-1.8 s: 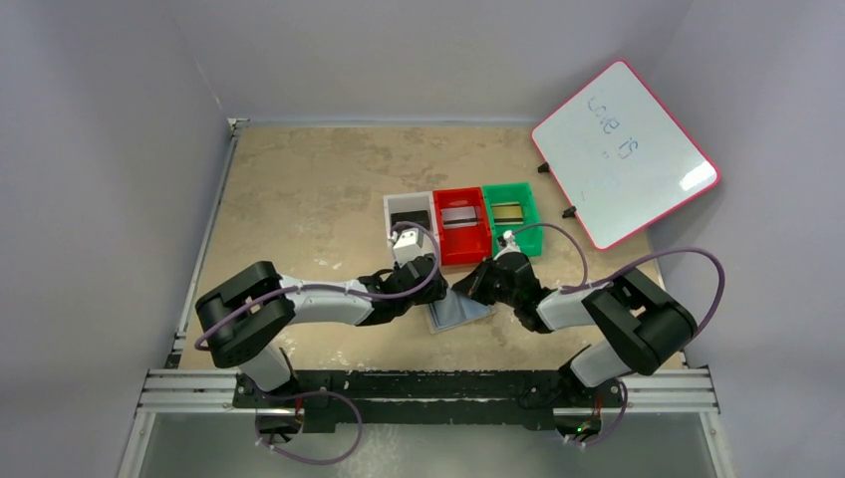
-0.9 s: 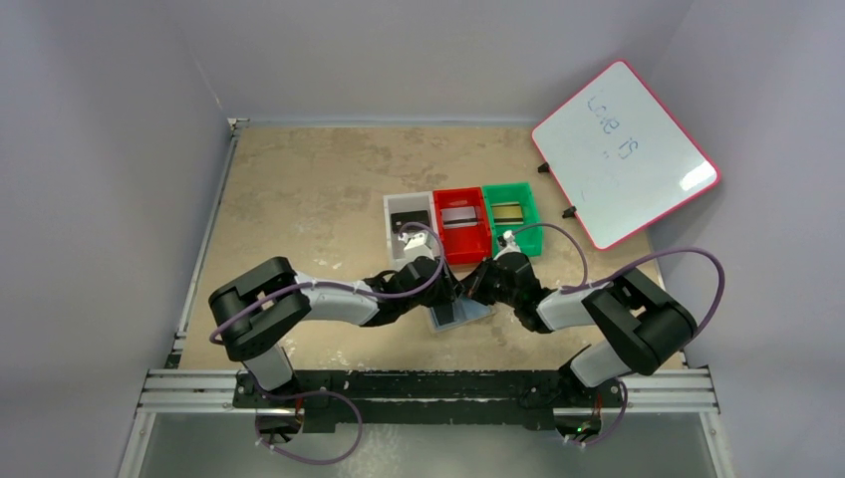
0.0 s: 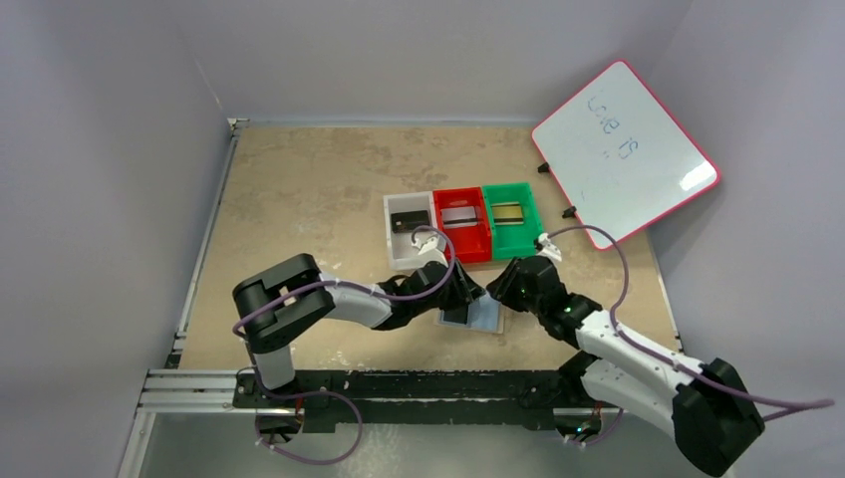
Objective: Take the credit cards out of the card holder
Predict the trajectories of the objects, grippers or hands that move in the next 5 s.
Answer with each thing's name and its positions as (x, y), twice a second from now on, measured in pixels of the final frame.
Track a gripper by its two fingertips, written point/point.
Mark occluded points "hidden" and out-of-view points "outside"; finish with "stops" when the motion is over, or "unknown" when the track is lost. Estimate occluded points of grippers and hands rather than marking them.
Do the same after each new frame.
robot's left gripper: (475, 295)/(485, 292) (491, 309)/(505, 307) (479, 293)/(499, 292) (429, 286)/(448, 284) (435, 288)/(452, 286) (459, 297)/(468, 297) (462, 299)/(467, 299) stops
robot's right gripper: (487, 285)/(496, 289) (514, 270)/(521, 276) (510, 274)/(518, 280) (478, 298)/(483, 301) (471, 299)/(477, 302) (474, 299)/(478, 302) (475, 299)/(478, 302) (474, 300)/(475, 301) (476, 302)/(476, 303) stops

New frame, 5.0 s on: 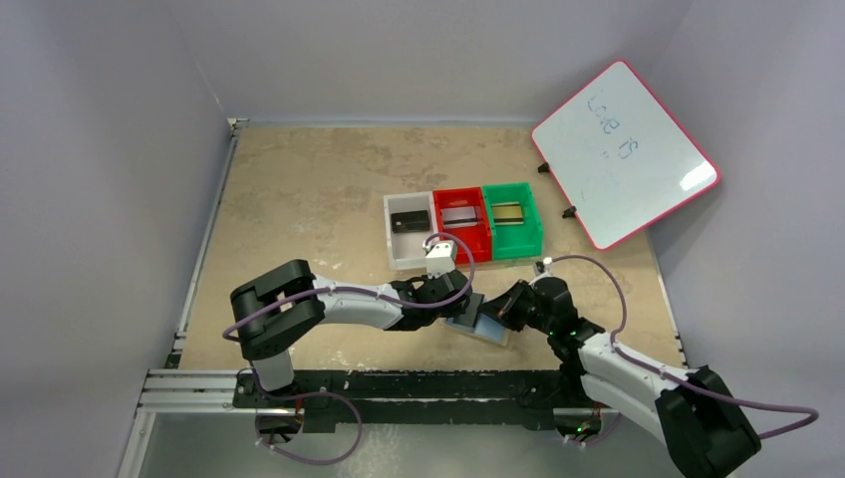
card holder with blue sleeves: (479, 320) (479, 320) (479, 320) (476, 317) (460, 317) stops
black credit card: (470, 309) (475, 310) (473, 310) (485, 300) (494, 276) (474, 240) (421, 222) hidden hidden hidden hidden
robot's left gripper: (460, 301)/(461, 301) (459, 301)/(460, 301) (460, 301)/(460, 301) (459, 301)/(459, 301) (433, 305)/(436, 305) (385, 271)/(408, 266) (313, 265)/(339, 252) (300, 266)/(330, 251) stops
robot's right gripper: (478, 307)/(478, 307) (484, 308)/(484, 308) (479, 309)/(481, 310) (487, 303)/(487, 303) (504, 276)/(504, 276) (485, 237)/(485, 237) (425, 216)/(425, 216) (412, 211)/(412, 211) (403, 216)/(403, 216) (401, 213)/(401, 212) (404, 223)/(404, 214)

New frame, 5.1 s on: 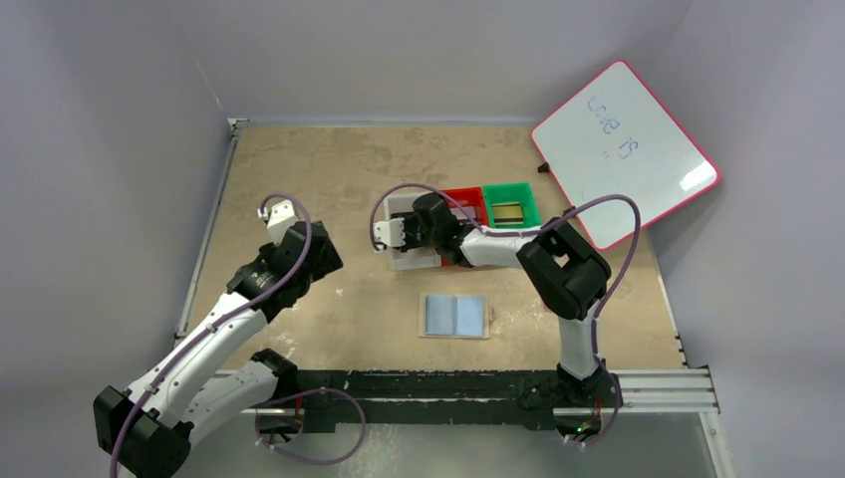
robot's left gripper: (302, 267)/(332, 253) (305, 268)/(334, 254) (312, 269)/(340, 257) (314, 271)/(342, 258) (316, 272)/(344, 260) (318, 272)/(346, 260) (322, 273)/(349, 262) (342, 274)/(366, 265) (418, 293)/(439, 291) (447, 297)/(467, 295) (447, 298)/(468, 294)
robot's right gripper: (404, 224)/(404, 214) (414, 199)/(435, 182) (434, 294)/(457, 292) (430, 304)/(453, 302) (425, 304)/(452, 302) (425, 301)/(445, 300) (431, 299)/(446, 298) (437, 294)/(444, 295) (444, 293)/(449, 295) stops

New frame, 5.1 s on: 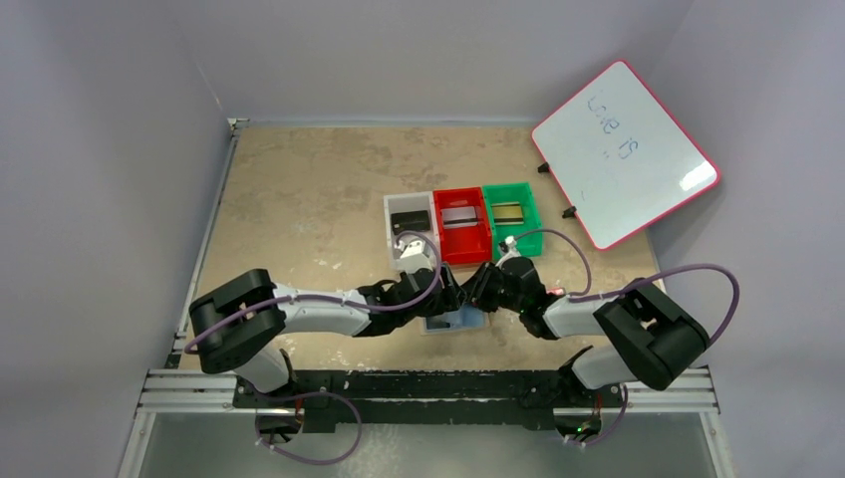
robot's left gripper: (445, 299)/(466, 295) (442, 303)/(459, 299) (443, 310)/(452, 307) (452, 313)/(458, 312) (478, 313)/(485, 312) (479, 314)/(490, 314) (427, 297)/(438, 295) (424, 309)/(433, 308) (431, 313)/(434, 312) stops
robot's right gripper: (450, 293)/(455, 295) (450, 292)/(454, 295) (450, 292)/(455, 294) (449, 290)/(460, 296) (468, 268)/(489, 278) (475, 274)/(491, 281) (453, 286)/(463, 289) (447, 300)/(453, 302) (447, 304)/(452, 305) stops

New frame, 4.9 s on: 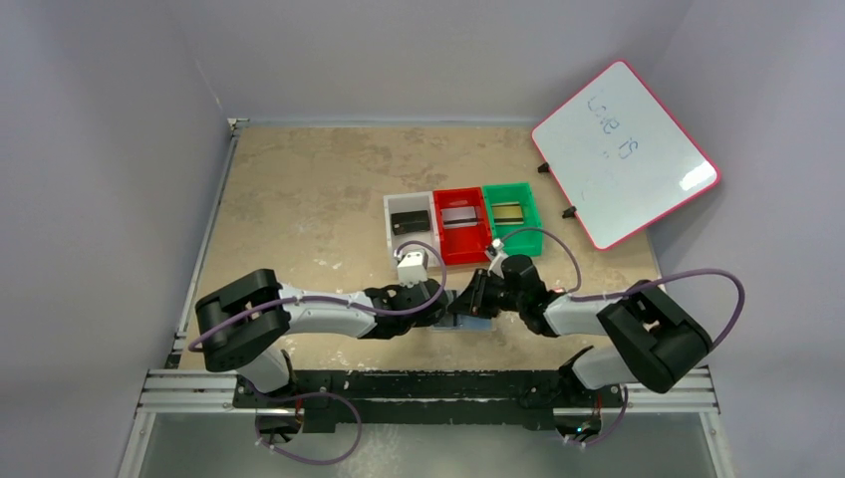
robot's right gripper: (446, 308)/(449, 309) (451, 308)/(452, 309) (454, 308)/(454, 308) (457, 307)/(458, 307) (455, 308)/(456, 309) (455, 307)/(456, 308) (457, 308)/(457, 308) (459, 307)/(459, 307) stops

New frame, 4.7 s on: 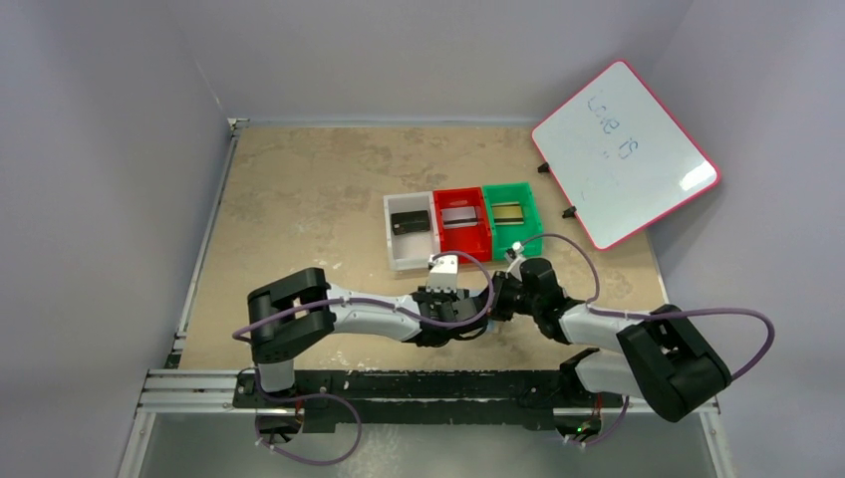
black credit card: hidden (463, 305) (466, 304) (479, 292) (482, 267) (443, 236) hidden hidden hidden hidden hidden
robot's left gripper: (439, 308)/(439, 308) (439, 308)/(439, 308) (440, 308)/(440, 308) (439, 308)/(439, 308) (407, 288)/(430, 288) (306, 254)/(334, 241) (298, 264)/(327, 250) stops
robot's right gripper: (464, 307)/(464, 307) (467, 306)/(468, 306) (464, 306)/(464, 306) (485, 292)/(485, 292) (492, 272)/(492, 272) (458, 229)/(458, 229) (422, 214)/(422, 214) (411, 209)/(411, 209) (410, 215)/(410, 215) (409, 224)/(410, 216) (413, 203)/(432, 173)

